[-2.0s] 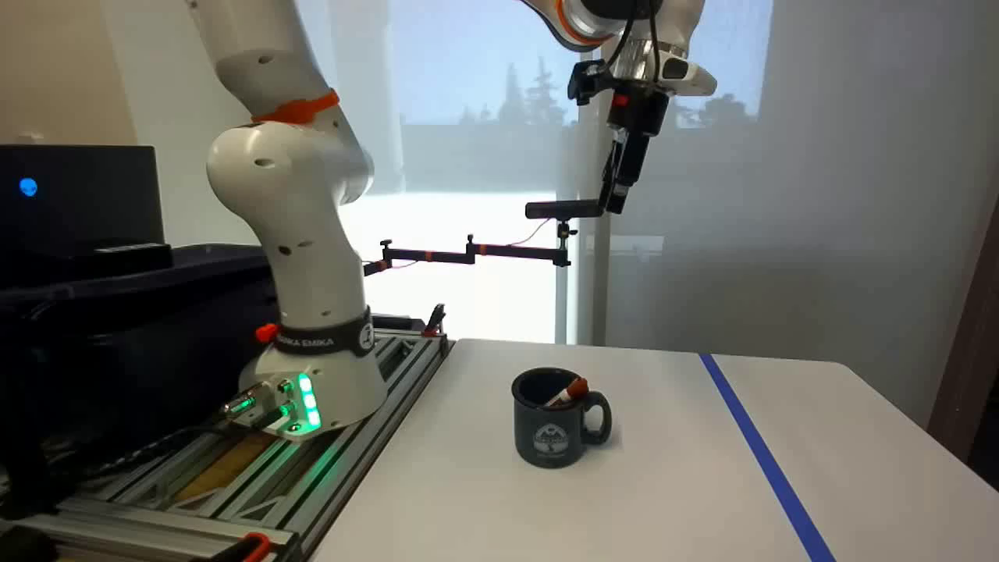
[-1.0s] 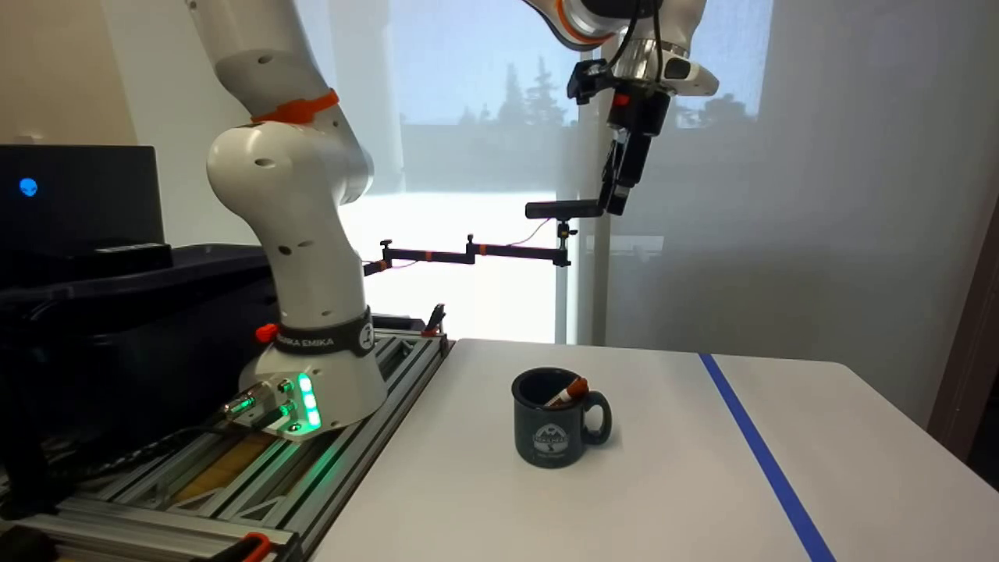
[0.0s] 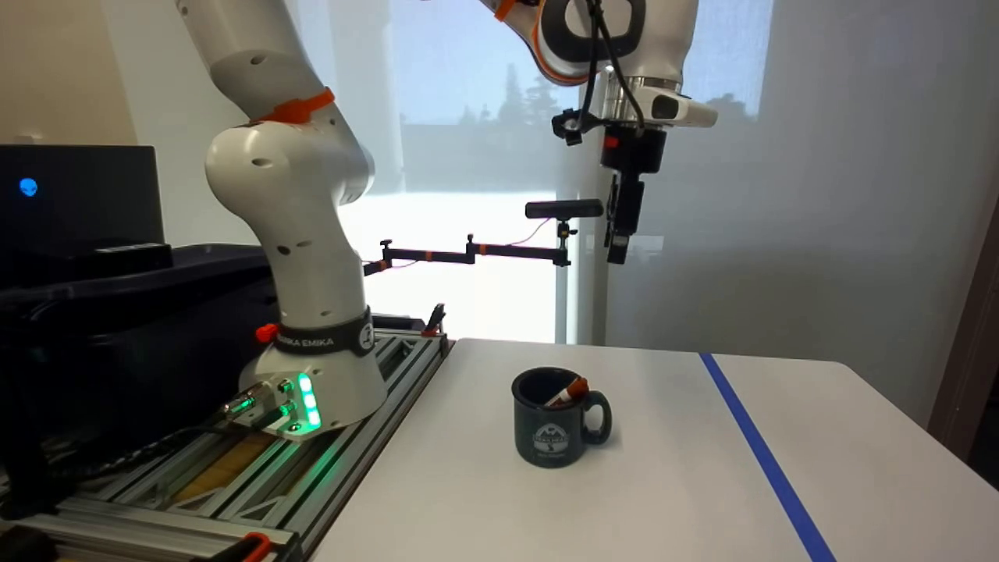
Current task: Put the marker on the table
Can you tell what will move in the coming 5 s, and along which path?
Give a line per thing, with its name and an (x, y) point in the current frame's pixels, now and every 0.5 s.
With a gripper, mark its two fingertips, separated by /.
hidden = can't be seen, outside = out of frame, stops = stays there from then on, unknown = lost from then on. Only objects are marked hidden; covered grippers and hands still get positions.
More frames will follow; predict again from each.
gripper: (616, 263)/(611, 249) (631, 303)/(618, 281) (591, 298)/(583, 276) (588, 304)/(579, 281) (574, 316)/(563, 288) (618, 321)/(599, 292) (588, 354)/(577, 321) (555, 368)/(555, 337) (531, 386)/(533, 351) (538, 386)/(540, 350) (558, 385)/(558, 349)

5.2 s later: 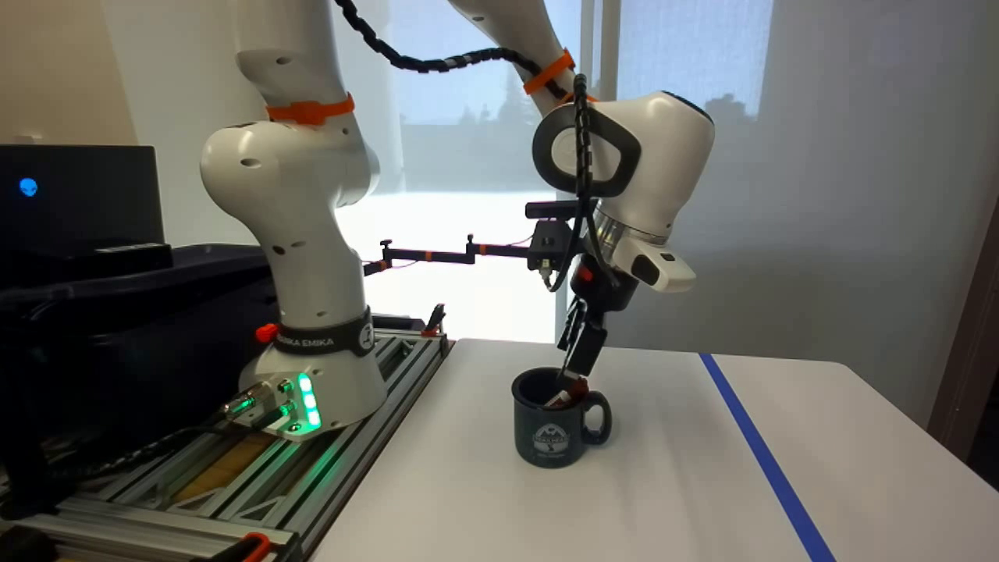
brown and white marker: (556, 407) (556, 407) (557, 403) (559, 403) (559, 403) (559, 403) (558, 402) (551, 397) (562, 351) (589, 353) (624, 394)
gripper: (563, 388)/(563, 352) (573, 400)/(574, 363) (583, 399)/(584, 374) (592, 395)/(592, 373) (589, 392)/(590, 374) (581, 392)/(584, 379) (577, 386)/(578, 379) (574, 380)/(575, 374) (579, 327)/(580, 322) (620, 284)/(623, 279) (661, 346)/(666, 338)

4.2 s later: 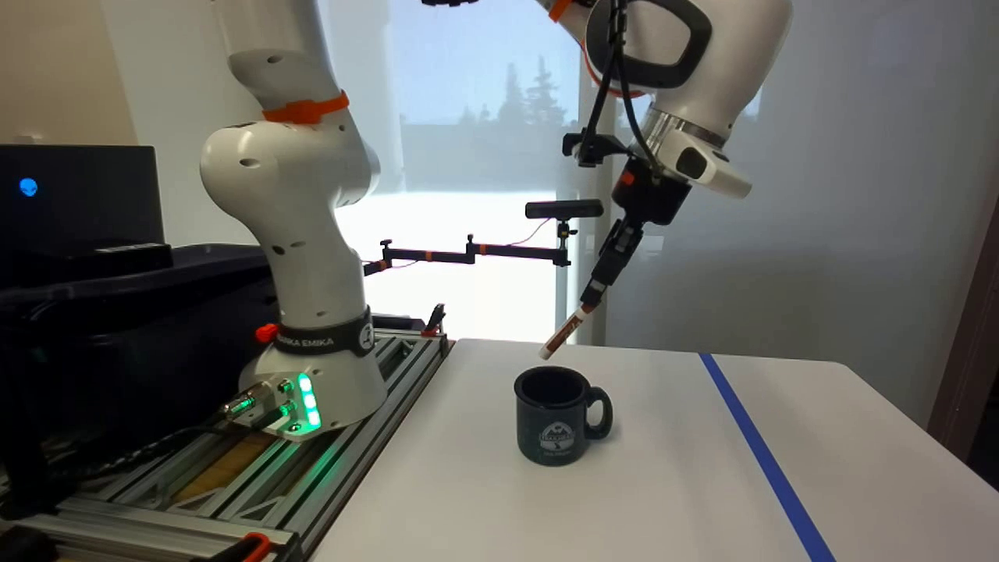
brown and white marker: (568, 328) (603, 369) (638, 411) (665, 447) (671, 477) (666, 491) (663, 497) stops
gripper: (589, 304)/(591, 299) (640, 295)/(645, 288) (670, 383)/(675, 375) (684, 443)/(690, 434) (707, 491)/(711, 480) (705, 511)/(707, 499) (698, 514)/(702, 482) (687, 429)/(686, 390) (634, 323)/(633, 297) (628, 316)/(619, 287) (629, 318)/(620, 289)

